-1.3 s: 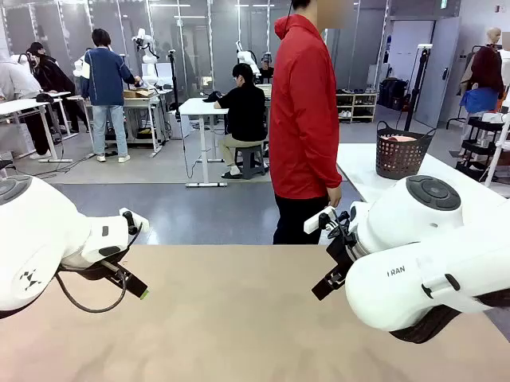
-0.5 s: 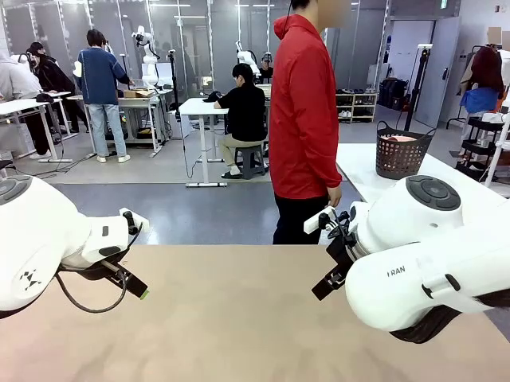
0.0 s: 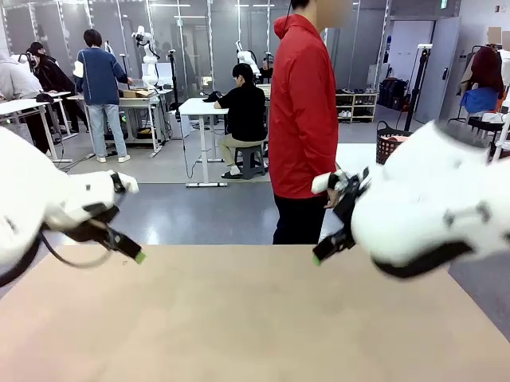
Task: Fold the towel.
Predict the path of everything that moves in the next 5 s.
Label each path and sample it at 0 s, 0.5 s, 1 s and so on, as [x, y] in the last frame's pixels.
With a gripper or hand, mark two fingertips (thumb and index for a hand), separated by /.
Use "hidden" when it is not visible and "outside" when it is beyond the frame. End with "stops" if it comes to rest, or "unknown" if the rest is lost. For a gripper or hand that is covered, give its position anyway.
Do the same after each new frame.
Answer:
black perforated basket: [402, 153] [402, 153] [402, 153] [402, 153] [397, 153] [393, 153] [375, 159] [343, 179] [349, 207] [369, 230] [380, 242]
pink towel: [400, 154] [400, 154] [400, 154] [399, 154] [396, 154] [393, 155] [376, 161] [343, 182] [347, 208] [366, 230] [377, 246]
hand on the left: [337, 201]/[330, 208] [339, 201]/[332, 208] [340, 201]/[333, 208] [344, 197]/[338, 204] [354, 178]/[355, 187] [365, 160]/[372, 170] [354, 153]/[363, 162] [311, 163]/[319, 179] [310, 175]/[314, 200] [336, 187]/[332, 203] [361, 208]/[355, 216]
hand on the right: outside outside outside outside outside outside [353, 136]/[359, 139] [332, 146]/[339, 150] [352, 163]/[361, 167] [375, 184]/[384, 187] [386, 197]/[396, 199]
robot's left gripper: [142, 263]/[116, 249] [54, 204]/[52, 215] outside outside stops
robot's right gripper: [345, 250]/[316, 264] [408, 214]/[394, 202] [480, 221]/[493, 193] [488, 219]/[505, 189] [494, 220]/outside stops

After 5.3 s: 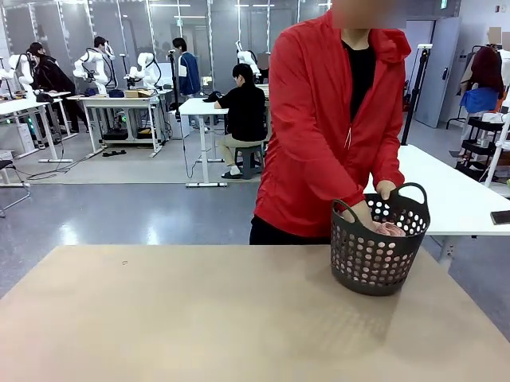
pink towel: [375, 251] [329, 262] [284, 273] [238, 284] [239, 283] [245, 273] [261, 248] [272, 228] [257, 218] [228, 183] [230, 200]
hand on the left: [373, 231]/[369, 239] [325, 235]/[318, 248] [277, 239]/[268, 257] [229, 243]/[218, 267] [236, 233]/[229, 249] [244, 224]/[239, 236] [252, 216]/[247, 232] [248, 203]/[244, 221] [197, 156]/[201, 168] [168, 79]/[168, 87] [161, 110]/[162, 122]
hand on the right: [385, 197]/[394, 199] [387, 193]/[399, 195] [389, 189]/[405, 192] [390, 185]/[410, 188] [317, 184]/[328, 188] [274, 175]/[279, 181] [277, 153]/[282, 161] [281, 140]/[285, 150] [293, 142]/[295, 155] [314, 93]/[306, 105] [317, 122]/[313, 135]

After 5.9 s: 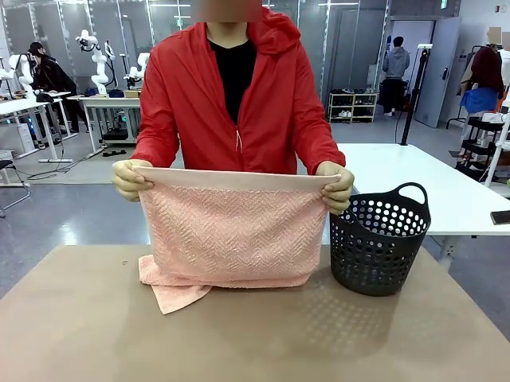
hand on the left: [149, 166]/[152, 185] [157, 162]/[157, 181] [166, 159]/[162, 178] [168, 161]/[162, 181] [168, 161]/[160, 182] [164, 162]/[157, 181] [159, 163]/[154, 179] [155, 163]/[150, 177] [151, 158]/[148, 173] [150, 155]/[147, 171] [149, 158]/[147, 176]
hand on the right: [321, 173]/[324, 188] [332, 170]/[334, 185] [344, 168]/[344, 183] [348, 166]/[348, 181] [350, 168]/[352, 183] [351, 168]/[352, 182] [352, 168]/[352, 181] [353, 169]/[351, 180] [352, 164]/[351, 175] [349, 160]/[349, 172] [347, 158]/[348, 171]
robot's left gripper: outside outside [8, 153]/[17, 134] [55, 187]/[60, 147] [59, 194]/[64, 155] [71, 185]/[79, 144] [126, 171]/[133, 132] [163, 168]/[169, 134] [174, 187]/[182, 158] [177, 191]/[179, 182] [178, 189]/[178, 188]
robot's right gripper: [493, 220]/outside [499, 199]/outside [459, 171]/[469, 183] [408, 161]/[416, 192] [399, 168]/[408, 201] [390, 160]/[403, 195] [361, 146]/[374, 178] [333, 154]/[342, 183] [320, 164]/[326, 192] [314, 193]/[315, 203] [314, 194]/[314, 195]

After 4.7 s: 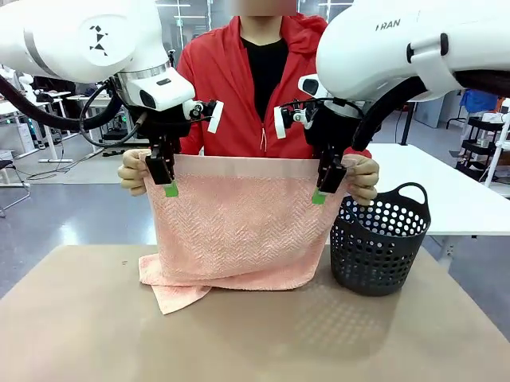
pink towel: [241, 226] [241, 226] [241, 227] [241, 227] [241, 227] [248, 226] stops
hand on the left: [150, 154]/[147, 171] [148, 161]/[147, 179] [147, 167]/[147, 188] [145, 174]/[147, 196] [200, 232]/[203, 251] [236, 222]/[241, 237] [249, 192]/[253, 205] [256, 161]/[258, 172] [251, 150]/[252, 162] [228, 170]/[230, 184] [205, 173]/[208, 189]
hand on the right: [347, 159]/[348, 171] [346, 158]/[348, 171] [345, 156]/[349, 170] [343, 154]/[349, 169] [278, 209]/[279, 227] [291, 208]/[285, 226] [293, 184]/[292, 199] [290, 158]/[295, 170] [290, 141]/[296, 151] [294, 137]/[293, 147] [305, 139]/[302, 149]

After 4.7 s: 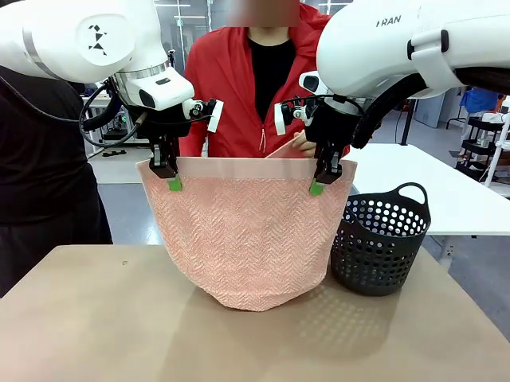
hand on the left: [218, 178]/[221, 193] [196, 170]/[199, 186] [174, 162]/[178, 179] [151, 154]/[157, 173] [152, 154]/[157, 171] [153, 154]/[158, 171] [158, 156]/[162, 170] [156, 148]/[162, 163] [154, 147]/[157, 160] [151, 145]/[155, 157] [150, 144]/[154, 158]
hand on the right: [296, 135]/[292, 146] [312, 142]/[309, 151] [328, 149]/[325, 157] [343, 156]/[341, 163] [343, 157]/[340, 164] [344, 157]/[341, 165] [348, 155]/[343, 164] [346, 149]/[340, 158] [347, 147]/[341, 157] stops
robot's left gripper: [178, 189]/[178, 188] [178, 189]/[178, 188] [178, 189]/[178, 188] [178, 189]/[178, 188] [178, 189]/[178, 188] [176, 191]/[179, 182] [170, 181]/[177, 157] [164, 147]/[170, 116] [169, 154]/[175, 123] [177, 170]/[184, 145] [178, 179]/[183, 162]
robot's right gripper: [314, 193]/[314, 194] [314, 193]/[314, 194] [314, 193]/[314, 194] [314, 193]/[314, 194] [314, 193]/[314, 194] [313, 188]/[314, 199] [320, 164]/[322, 188] [329, 123]/[331, 155] [325, 131]/[326, 163] [316, 146]/[318, 173] [317, 168]/[318, 174]

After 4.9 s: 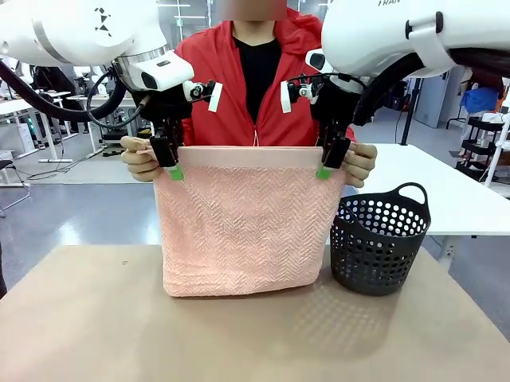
pink towel: [245, 219] [245, 218] [246, 216] [245, 217] [245, 217] [244, 213] [245, 203] [245, 191] [245, 179] [245, 166] [245, 181]
hand on the left: [151, 144]/[154, 158] [150, 145]/[153, 158] [151, 142]/[154, 158] [142, 151]/[155, 169] [168, 216]/[173, 235] [176, 250]/[179, 268] [173, 233]/[176, 251] [169, 196]/[171, 212] [164, 156]/[166, 170] [160, 116]/[162, 128] [154, 137]/[149, 147]
hand on the right: [349, 146]/[343, 156] [347, 144]/[342, 154] [347, 141]/[342, 150] [348, 146]/[351, 159] [320, 208]/[317, 226] [313, 244]/[309, 263] [319, 220]/[315, 239] [324, 185]/[322, 203] [329, 152]/[329, 168] [333, 118]/[336, 132] [338, 132]/[340, 142]

